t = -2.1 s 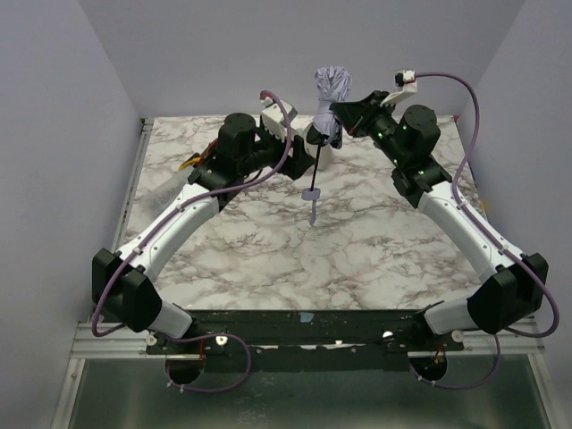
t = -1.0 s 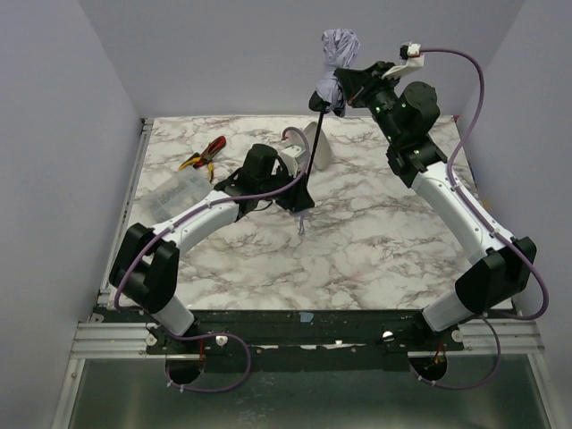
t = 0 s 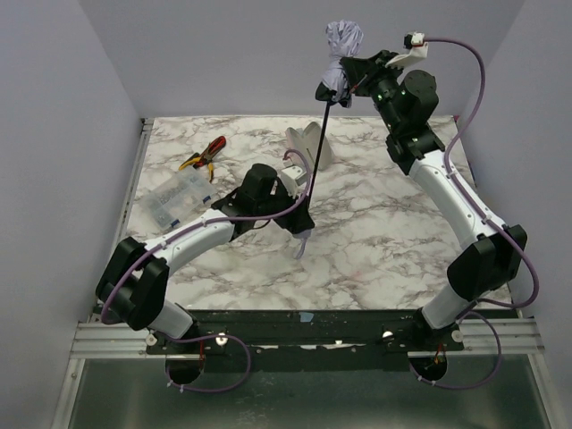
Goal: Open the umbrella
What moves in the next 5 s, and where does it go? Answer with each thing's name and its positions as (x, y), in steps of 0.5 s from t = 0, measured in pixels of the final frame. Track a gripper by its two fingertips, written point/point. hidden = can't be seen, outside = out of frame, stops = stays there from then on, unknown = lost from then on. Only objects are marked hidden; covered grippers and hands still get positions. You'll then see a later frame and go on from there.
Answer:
lavender and black folding umbrella: (335, 81) (328, 131) (325, 139) (317, 144) (307, 150) (300, 154) (302, 155) (303, 158) (305, 156) (295, 156) (303, 163)
robot's left gripper: (304, 216)/(314, 224) (289, 155)/(310, 171) (294, 138)/(310, 148) (312, 138)/(333, 143) (312, 146)/(319, 148) (307, 146)/(313, 147) (312, 149)/(318, 152) (310, 151)/(316, 154) (314, 151)/(319, 155) (302, 149)/(309, 153) (308, 156)/(315, 161)
robot's right gripper: (345, 58)/(347, 58) (334, 101)/(335, 101) (331, 107)/(332, 107) (323, 112)/(324, 112) (319, 112)/(333, 111) (318, 137)/(328, 132) (314, 142)/(321, 138) (322, 139)/(322, 139) (332, 137)/(333, 137) (317, 165)/(331, 148) (319, 154)/(324, 150)

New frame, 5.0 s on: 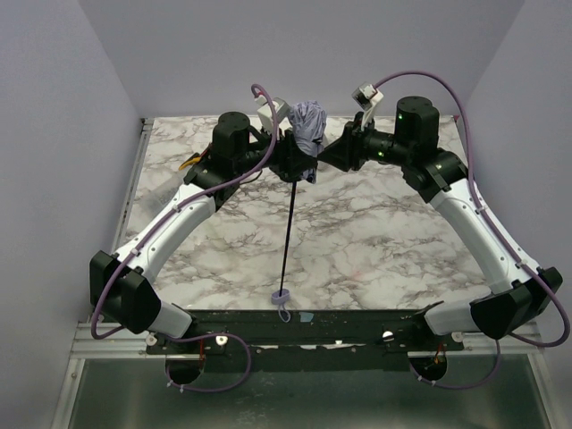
lavender and black folding umbrella: (303, 163) (306, 165) (307, 165) (316, 167) (298, 144) (297, 128) (301, 123) (306, 122) (311, 123) (327, 126) (316, 131)
robot's left gripper: (308, 156)/(315, 161) (312, 159)/(320, 164) (313, 159)/(320, 164) (323, 163)/(329, 170) (308, 142)/(316, 147) (302, 122)/(309, 124) (306, 118)/(312, 118) (245, 114)/(266, 116) (253, 134)/(274, 152) (306, 167)/(306, 203) (348, 177)/(342, 192)
robot's right gripper: (318, 155)/(323, 150) (321, 150)/(323, 148) (323, 151)/(323, 150) (334, 148)/(335, 148) (332, 152)/(354, 145) (302, 185)/(311, 174) (297, 183)/(297, 183) (323, 161)/(323, 161) (333, 157)/(333, 158) (339, 150)/(339, 151) (334, 156)/(334, 156)

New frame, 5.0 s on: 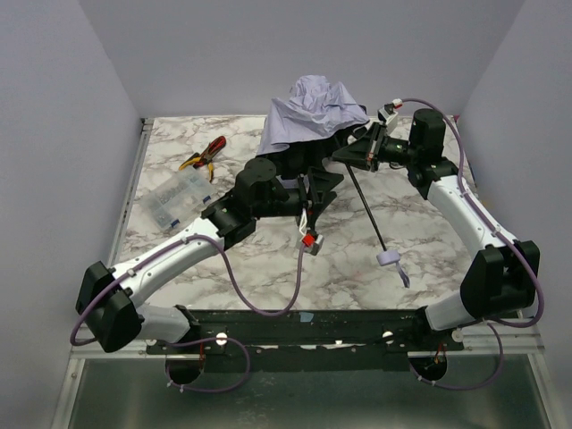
lavender and black folding umbrella: (316, 131) (316, 131) (313, 135) (286, 114) (276, 173) (297, 246) (292, 232) (283, 247) (282, 245) (283, 241) (286, 233)
robot's left gripper: (343, 180)/(338, 195) (360, 170)/(357, 177) (360, 172)/(360, 173) (344, 143)/(343, 144) (266, 65)/(267, 66) (305, 155)/(306, 155) (312, 145)/(312, 146) (310, 193)/(310, 195) (310, 185)/(310, 186) (311, 177)/(311, 178) (312, 169)/(313, 170)
robot's right gripper: (334, 156)/(334, 156) (334, 156)/(334, 157) (333, 152)/(336, 161) (374, 132)/(376, 139) (398, 128)/(405, 133) (396, 140)/(405, 145) (388, 155)/(399, 147) (346, 208)/(352, 195) (301, 229)/(304, 214) (288, 218)/(289, 213) (287, 214)/(288, 209)

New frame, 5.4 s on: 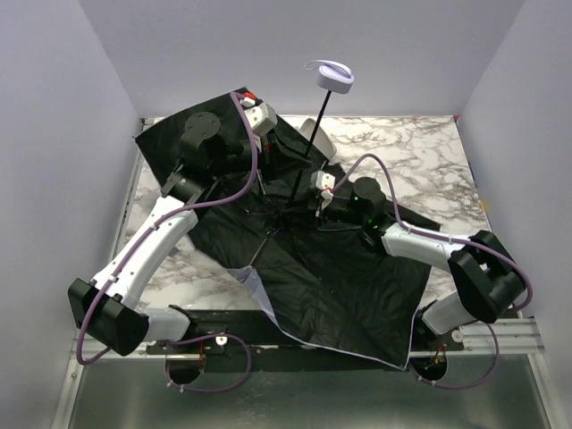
lavender and black folding umbrella: (289, 227) (286, 219) (284, 209) (283, 203) (284, 203) (286, 202) (286, 203) (290, 202) (297, 195) (312, 203) (320, 210)
robot's left gripper: (312, 160)/(313, 161) (312, 163)/(312, 164) (308, 164)/(308, 166) (275, 162)/(276, 163) (271, 167)/(272, 169) (276, 160)/(277, 162) (276, 159)/(277, 160) (286, 155)/(295, 174) (274, 175)/(285, 210) (256, 202)/(270, 238) (233, 191)/(255, 214)
robot's right gripper: (283, 210)/(284, 205) (280, 208)/(282, 203) (279, 202)/(280, 197) (273, 201)/(274, 196) (274, 208)/(274, 204) (277, 203)/(277, 199) (278, 204)/(277, 200) (288, 201)/(288, 197) (287, 194)/(288, 190) (298, 194)/(299, 190) (309, 184)/(311, 180)

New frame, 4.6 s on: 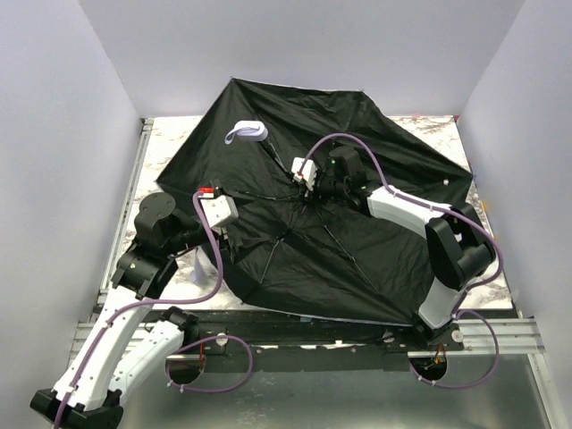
lavender and black folding umbrella: (315, 205) (320, 211) (303, 221) (296, 233) (300, 234) (301, 234) (302, 233) (283, 211) (247, 147) (235, 108) (228, 110)
robot's left gripper: (256, 202)/(270, 238) (232, 191)/(254, 213) (230, 135)/(255, 149) (212, 133)/(237, 143) (232, 155)/(254, 167) (231, 167)/(252, 173) (223, 173)/(245, 178) (222, 174)/(244, 177) (214, 133)/(240, 148) (232, 117)/(258, 146) (252, 116)/(260, 139)
robot's right gripper: (298, 194)/(299, 190) (309, 184)/(311, 180) (300, 193)/(301, 188) (297, 201)/(299, 197) (323, 183)/(335, 156) (307, 217)/(290, 190) (305, 177)/(281, 162) (322, 164)/(321, 163) (326, 131)/(326, 129) (316, 131)/(316, 130) (298, 140)/(299, 138)

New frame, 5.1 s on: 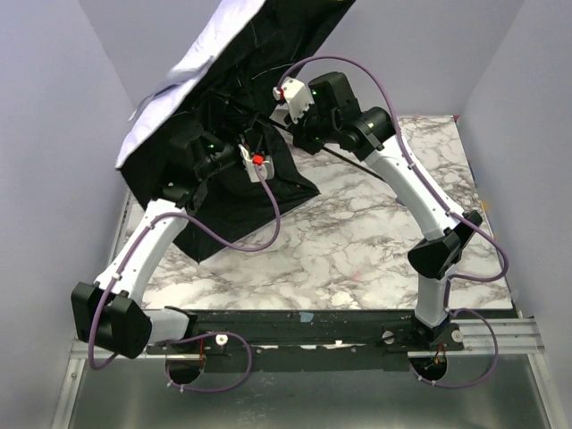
lavender and black folding umbrella: (226, 112) (243, 125) (241, 131) (229, 130) (210, 115) (191, 99) (185, 86) (193, 85) (190, 91) (190, 79) (194, 55)
robot's left gripper: (258, 114)/(262, 133) (267, 114)/(268, 122) (261, 109)/(262, 113) (260, 96)/(260, 101) (212, 76)/(213, 81) (213, 61)/(214, 65) (215, 36)/(215, 41) (215, 25)/(215, 31) (213, 33)/(213, 41) (253, 44)/(253, 63) (284, 94)/(282, 117)
robot's right gripper: (294, 142)/(295, 141) (290, 149)/(291, 148) (291, 147)/(292, 146) (297, 145)/(298, 144) (323, 181)/(326, 177) (328, 183)/(329, 182) (325, 176)/(326, 175) (326, 178)/(327, 177) (323, 185)/(324, 184) (321, 197)/(322, 196) (303, 173)/(304, 172)

